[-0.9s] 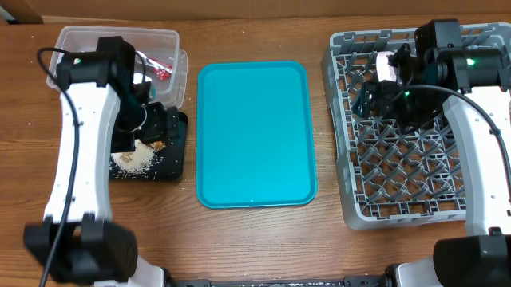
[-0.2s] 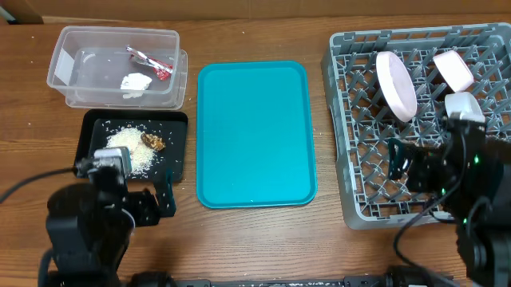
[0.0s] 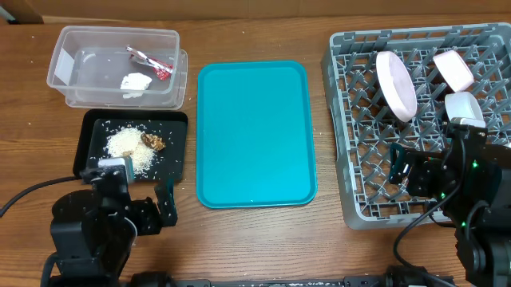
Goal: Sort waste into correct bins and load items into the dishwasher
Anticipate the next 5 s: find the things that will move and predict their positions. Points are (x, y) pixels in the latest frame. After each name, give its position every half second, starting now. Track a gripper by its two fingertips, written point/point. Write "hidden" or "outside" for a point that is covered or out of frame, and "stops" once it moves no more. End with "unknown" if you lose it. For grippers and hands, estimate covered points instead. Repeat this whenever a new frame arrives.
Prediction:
robot's left gripper: (123, 189)/(171, 183) (125, 195)/(172, 190) (125, 195)/(172, 190) (125, 195)/(172, 190) (125, 196)/(172, 190) (125, 196)/(172, 190) (125, 196)/(173, 190) (125, 196)/(172, 190) (125, 195)/(172, 189) (142, 173)/(185, 174) (140, 163)/(184, 164)
robot's right gripper: (393, 146)/(441, 153) (393, 146)/(440, 153) (401, 146)/(451, 152) (406, 160)/(458, 163) (382, 158)/(427, 156) (376, 157)/(418, 157) stops

